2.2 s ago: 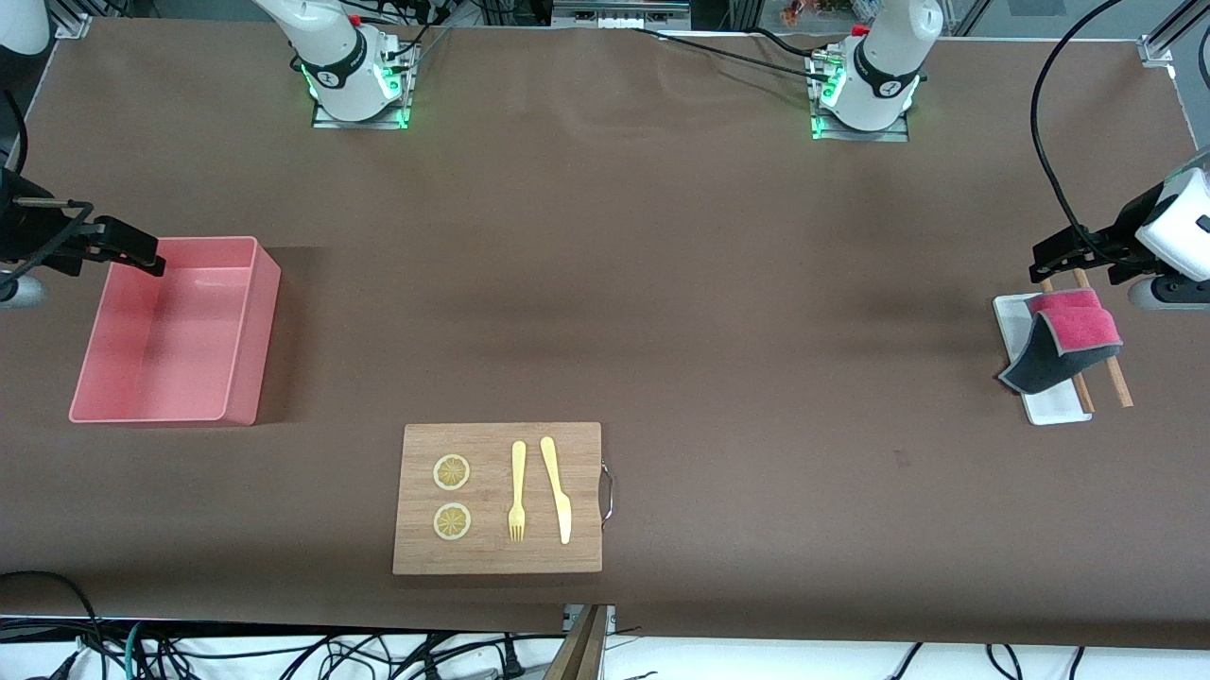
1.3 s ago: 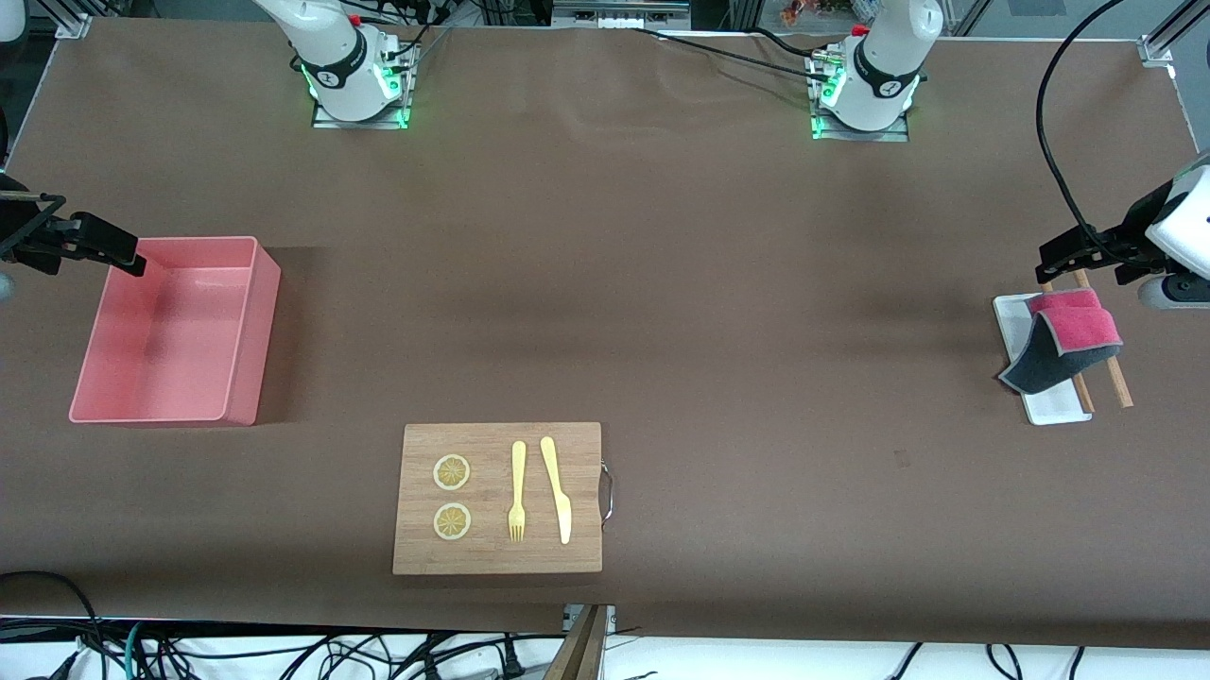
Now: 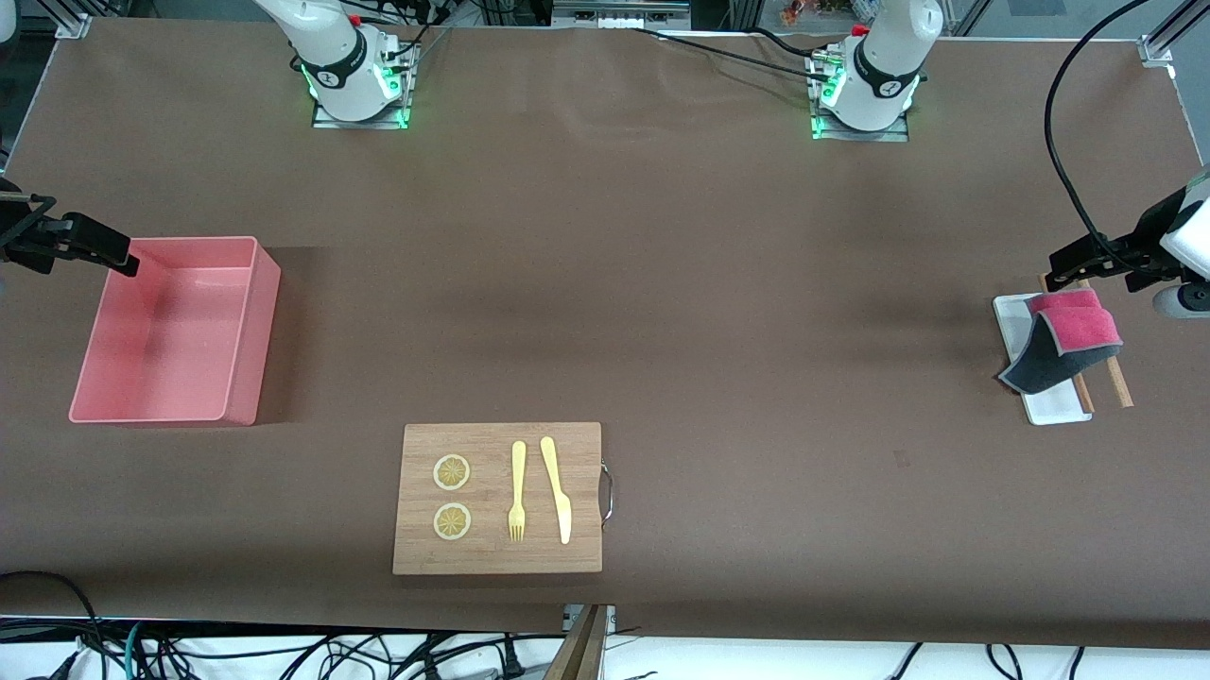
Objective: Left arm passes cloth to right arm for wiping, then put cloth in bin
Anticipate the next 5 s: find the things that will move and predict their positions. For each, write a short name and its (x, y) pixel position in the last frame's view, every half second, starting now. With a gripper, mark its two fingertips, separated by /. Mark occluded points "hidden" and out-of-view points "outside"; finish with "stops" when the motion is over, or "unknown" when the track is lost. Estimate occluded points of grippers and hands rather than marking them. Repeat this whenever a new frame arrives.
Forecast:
robot's left gripper: (1050, 284)/(1124, 284) (1050, 284)/(1124, 284) (1050, 284)/(1124, 283) (1087, 288)/(1159, 281) (1094, 307)/(1162, 296) (1099, 334)/(1157, 318) (1090, 340)/(1139, 326) (1096, 340)/(1121, 334) (1108, 339)/(1114, 338) (1123, 340)/(1126, 339) (1150, 316)/(1153, 315)
robot's right gripper: (54, 267)/(132, 270) (54, 267)/(132, 270) (54, 267)/(133, 270) (62, 272)/(139, 275) (77, 278)/(153, 279) (99, 290)/(172, 291) (162, 320)/(227, 325) (238, 336)/(299, 349) (294, 343)/(351, 364) (334, 345)/(388, 370) (374, 349)/(425, 375)

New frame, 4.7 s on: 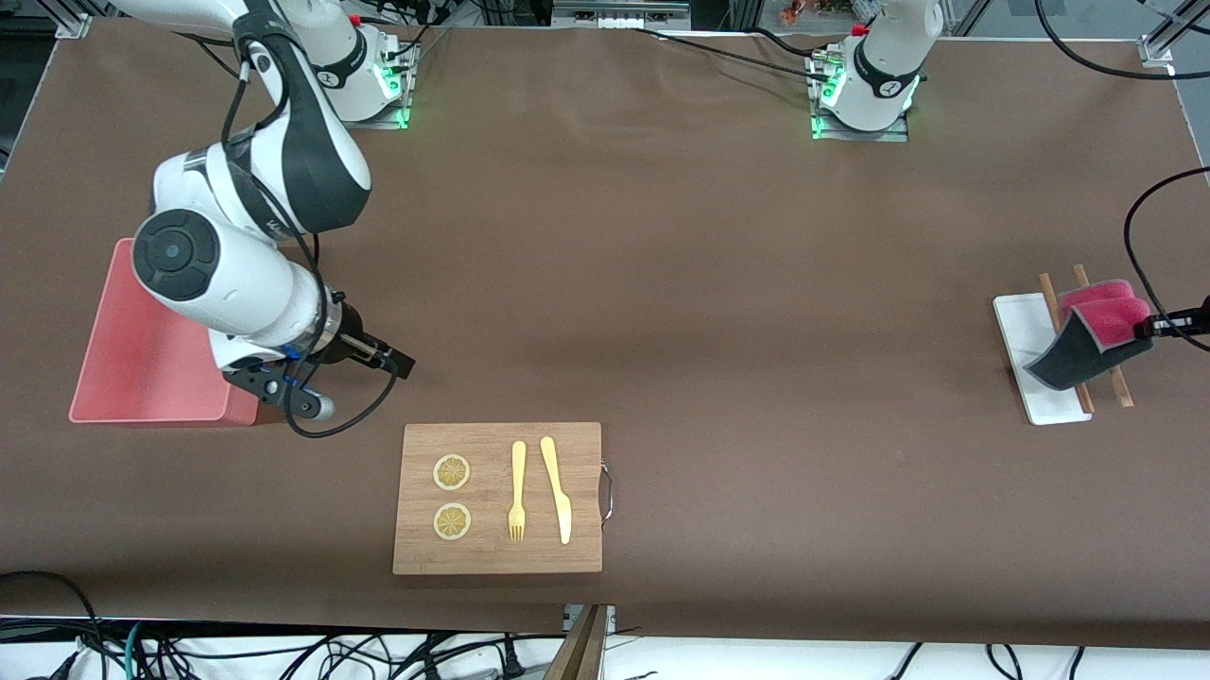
pink and grey cloth: (1091, 334) (1073, 327) (906, 315) (672, 334) (610, 341) (580, 344) stops
robot's left gripper: (1140, 330)/(1143, 330) (1121, 322)/(1125, 322) (933, 315)/(936, 315) (693, 334)/(696, 333) (604, 349)/(606, 347) stops
robot's right gripper: (350, 345)/(404, 370) (386, 352)/(434, 382) (442, 356)/(481, 395) (510, 351)/(542, 393) (536, 339)/(567, 380) (550, 337)/(576, 382) (550, 344)/(572, 390) (559, 356)/(576, 403) (569, 357)/(580, 404) (584, 367)/(589, 387) (587, 373)/(589, 381)

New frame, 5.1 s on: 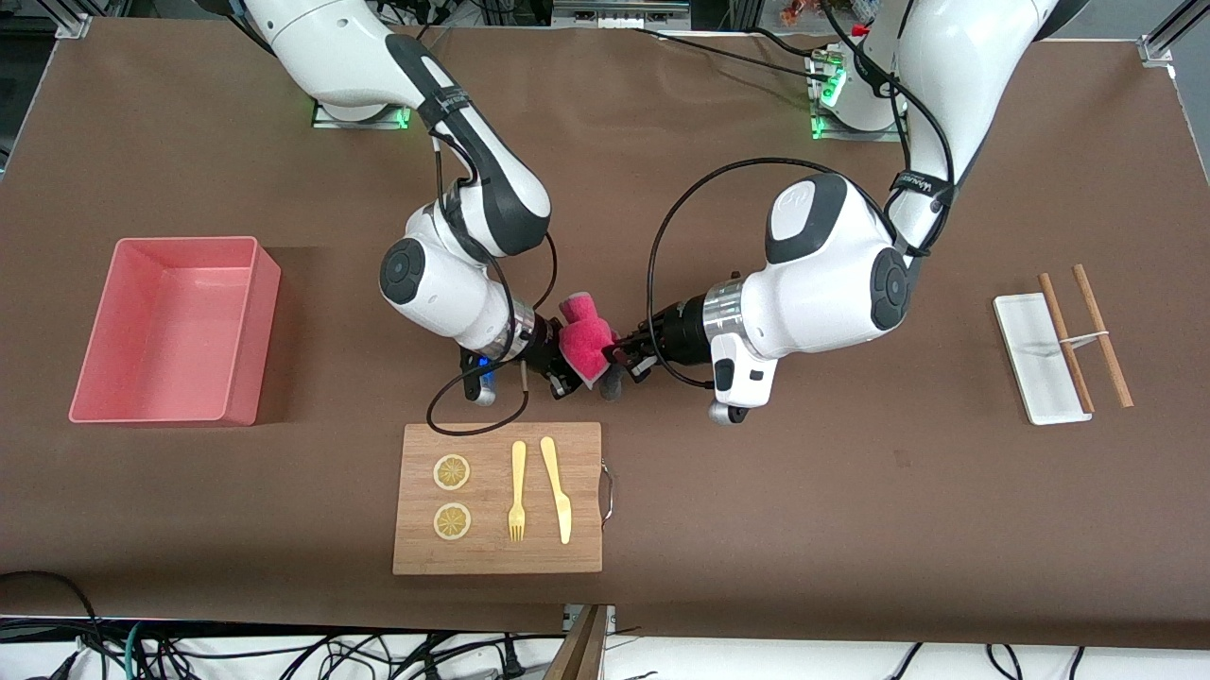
robot's left gripper: (605, 352)/(607, 350) (605, 352)/(607, 350) (605, 352)/(607, 350) (605, 352)/(607, 350) (605, 352)/(607, 350) (605, 352)/(607, 350) (605, 353)/(607, 350) (605, 353)/(607, 350) (605, 353)/(607, 350) (601, 366)/(620, 343) (666, 408)/(692, 360)
robot's right gripper: (589, 376)/(589, 377) (592, 376)/(592, 377) (544, 376)/(547, 387) (523, 351)/(533, 401) (535, 343)/(543, 400) (563, 328)/(574, 382) (572, 325)/(580, 381) (592, 332)/(596, 377) (597, 356)/(597, 357) (598, 353)/(598, 354) (587, 335)/(587, 336)

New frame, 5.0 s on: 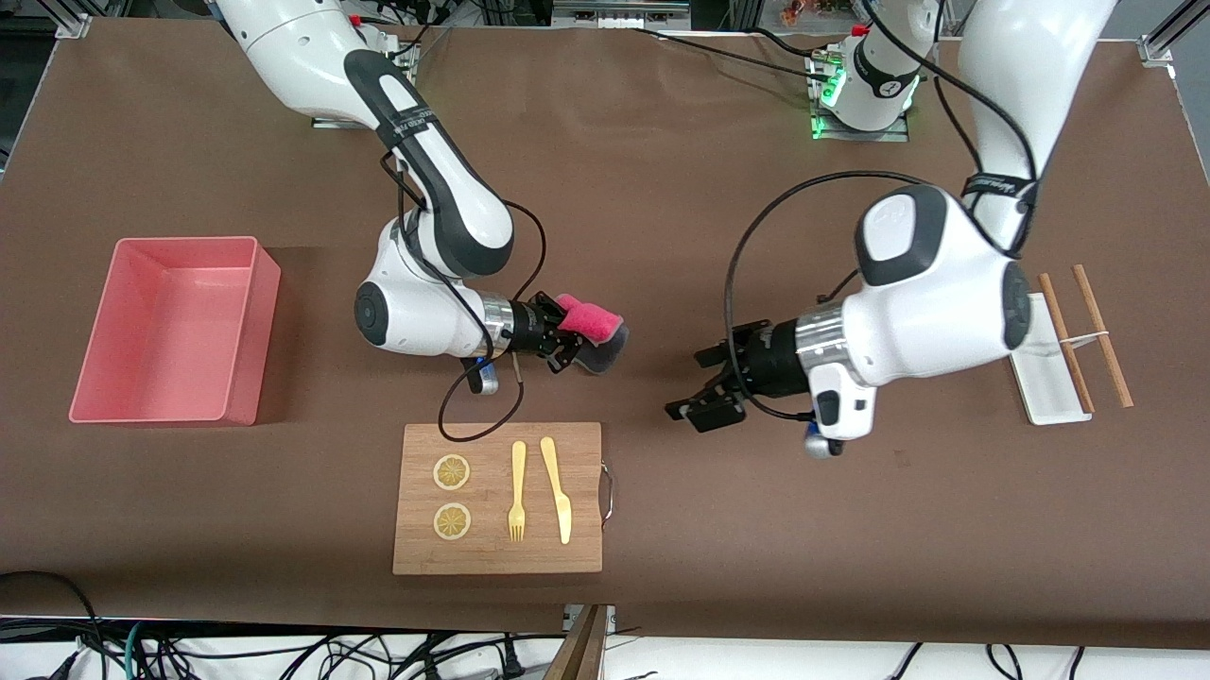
pink and grey cloth: (592, 332) (562, 318) (499, 321) (406, 338) (355, 346) (432, 343) (473, 340) (502, 337) (435, 336) (364, 342) (242, 314)
robot's left gripper: (666, 408)/(692, 360) (791, 400)/(820, 358) (858, 297)/(911, 269) (926, 242)/(990, 222) (962, 262)/(1031, 244) (975, 270)/(1043, 253) (990, 272)/(1061, 257) (985, 267)/(1056, 257) (981, 264)/(1053, 259) (1010, 263)/(1087, 265) (1031, 260)/(1109, 262)
robot's right gripper: (587, 335)/(587, 336) (560, 315)/(560, 315) (497, 318)/(497, 318) (391, 342)/(392, 342) (340, 348)/(341, 348) (418, 347)/(418, 348) (518, 336)/(518, 336) (507, 349)/(508, 349) (430, 359)/(431, 360) (352, 367)/(353, 367) (232, 319)/(233, 319)

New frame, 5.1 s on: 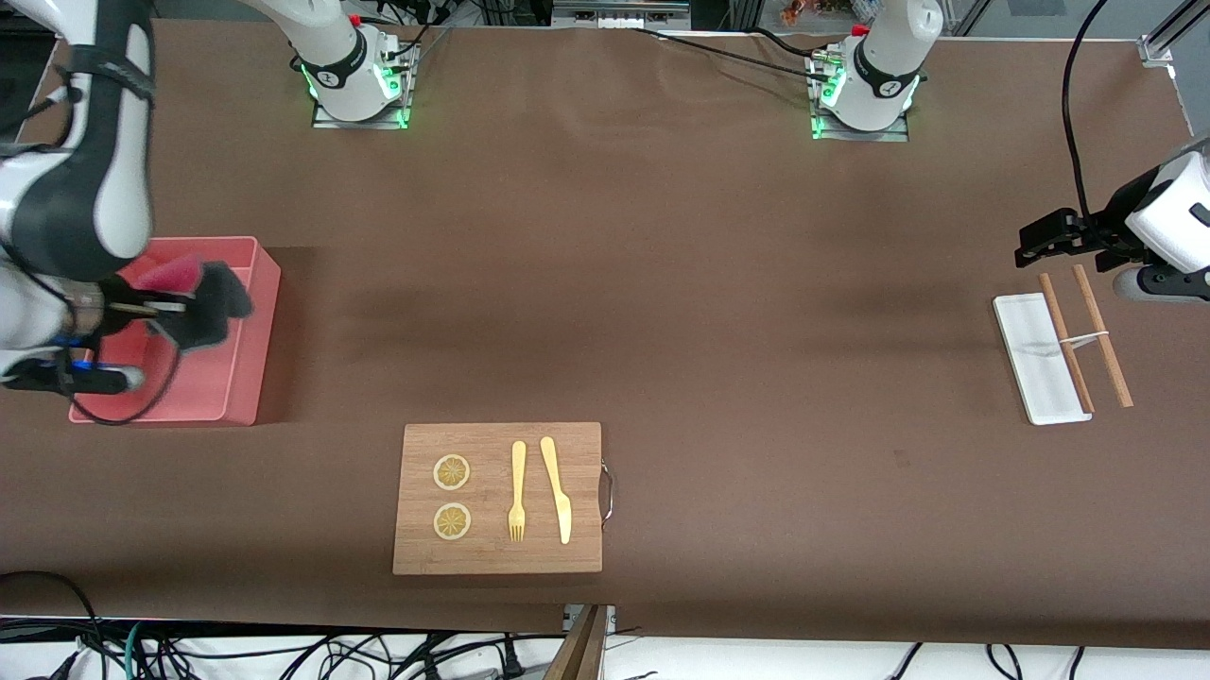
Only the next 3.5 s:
pink and grey cloth: (195, 298) (132, 291) (169, 312) (201, 328) stops
robot's left gripper: (1020, 260)/(1094, 263) (1014, 259)/(1088, 263) (995, 242)/(1067, 248) (993, 236)/(1065, 243) stops
robot's right gripper: (178, 304)/(179, 304) (106, 291)/(107, 291) (140, 311)/(141, 311) (159, 336)/(180, 336) (94, 323)/(157, 319) (52, 283)/(125, 269) (32, 255)/(117, 231) (21, 217)/(104, 202)

